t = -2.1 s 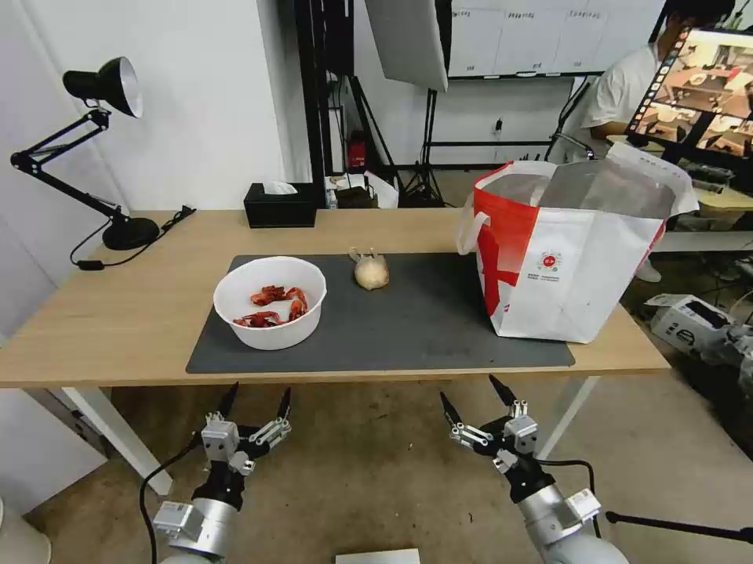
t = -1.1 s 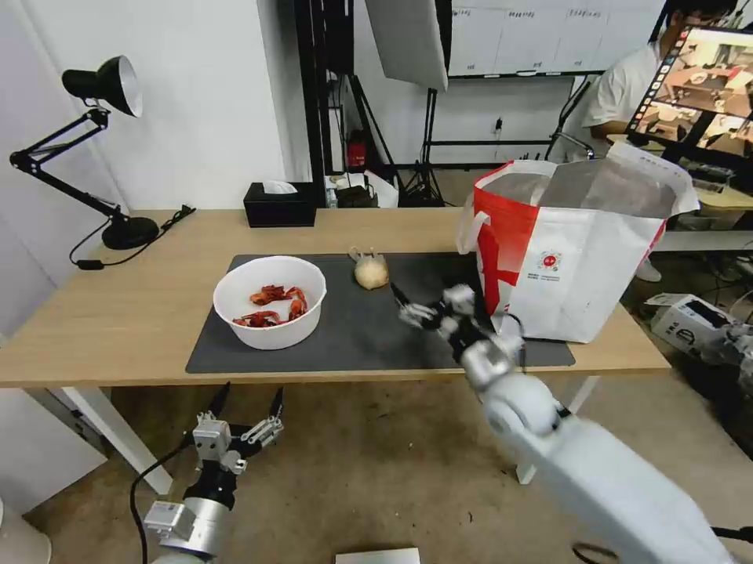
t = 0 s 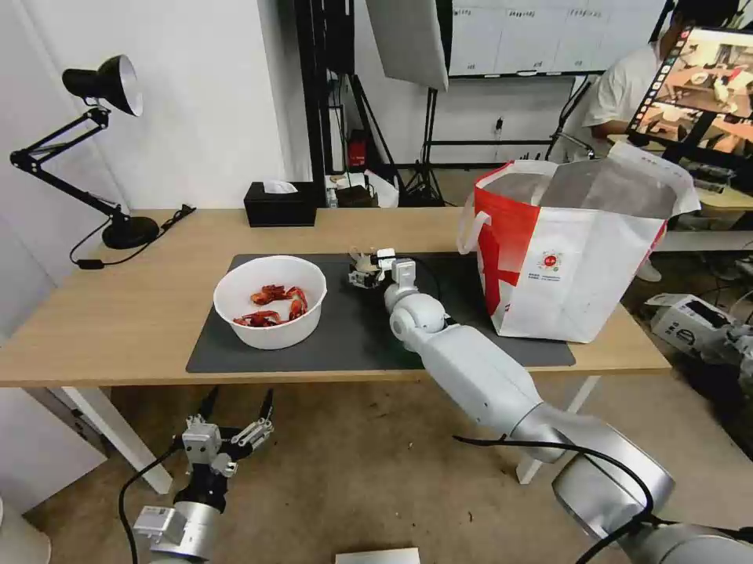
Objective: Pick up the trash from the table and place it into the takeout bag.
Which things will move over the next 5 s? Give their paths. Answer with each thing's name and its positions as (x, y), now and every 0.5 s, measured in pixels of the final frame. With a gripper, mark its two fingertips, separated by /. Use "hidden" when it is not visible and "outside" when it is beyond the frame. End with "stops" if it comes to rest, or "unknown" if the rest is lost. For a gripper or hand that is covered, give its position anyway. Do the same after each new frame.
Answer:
small knotted plastic bag with beige contents: (371, 270) (371, 268) (382, 250) (435, 188) (533, 152) (566, 156) hidden hidden hidden hidden hidden
left gripper: (218, 385)/(272, 388) (219, 382)/(271, 385) (220, 384)/(273, 387) (227, 385)/(281, 390) (230, 388)/(284, 392) (232, 388)/(285, 392) (232, 388)/(286, 392) (235, 385)/(288, 390) (233, 384)/(286, 388) stops
right gripper: (352, 264)/(387, 260) (362, 267)/(379, 264) (379, 256)/(391, 254) (432, 206)/(445, 203) (524, 166)/(537, 165) (553, 168)/(569, 168) (532, 165)/(581, 169) (522, 167)/(584, 170) (511, 177)/(570, 180) (467, 231)/(520, 226) (472, 333)/(523, 320)

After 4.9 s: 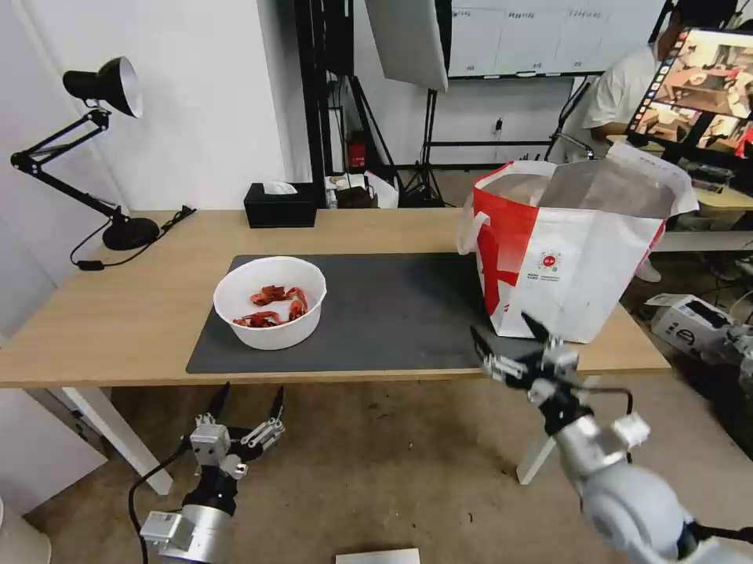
left gripper: (229, 381)/(282, 385) (231, 384)/(286, 389) (229, 385)/(285, 390) (233, 376)/(288, 382) (216, 333)/(271, 338) (208, 294)/(257, 296) (212, 290)/(248, 288) (221, 300)/(242, 294) (225, 302)/(243, 297) (229, 305)/(244, 300) (233, 303)/(243, 299)
right gripper: (471, 325)/(522, 313) (475, 363)/(526, 351) (475, 378)/(526, 369) stops

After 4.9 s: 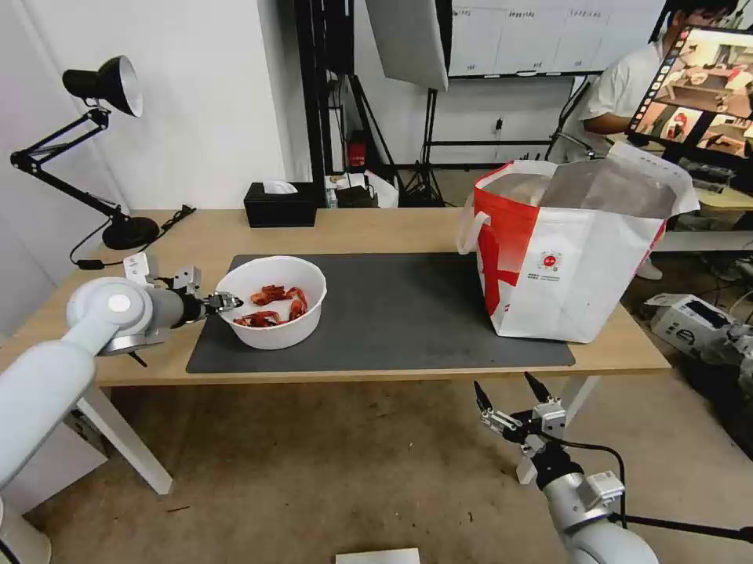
white plastic bowl with crayfish shells: (271, 302) (280, 302) (280, 224) (309, 172) (341, 160) (465, 114) (528, 130) (565, 140) (566, 147) (572, 184) (549, 227)
left gripper: (233, 306)/(244, 302) (232, 294)/(239, 289) (224, 219)/(231, 214) (252, 169)/(258, 161) (282, 157)/(288, 149) (401, 109)/(407, 101) (474, 117)/(480, 110) (514, 120)/(521, 113) (518, 130)/(524, 124) (527, 162)/(533, 156) (513, 201)/(520, 194)

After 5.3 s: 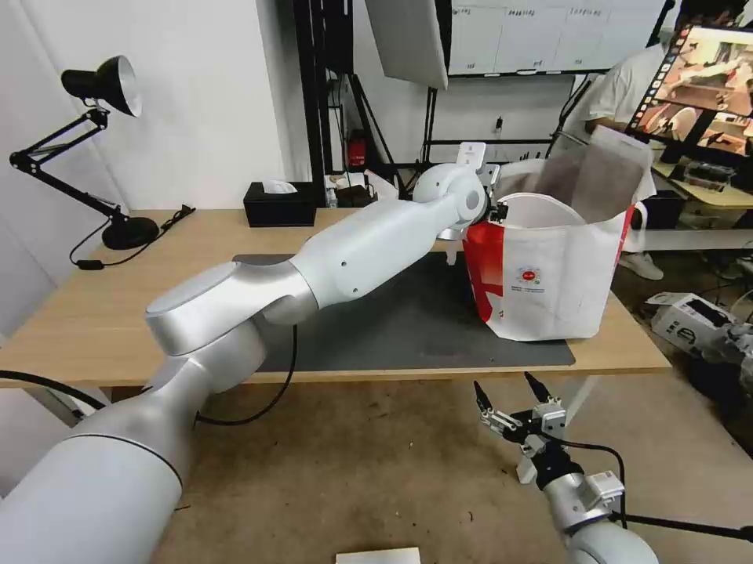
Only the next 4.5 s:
left gripper: (501, 219)/(508, 209) (494, 188)/(505, 183) (488, 158)/(502, 157) (460, 133)/(485, 137) (348, 150)/(402, 158) (250, 229)/(310, 233) (218, 283)/(276, 286) (202, 339)/(258, 341) (207, 379)/(260, 381) (206, 385)/(259, 387)

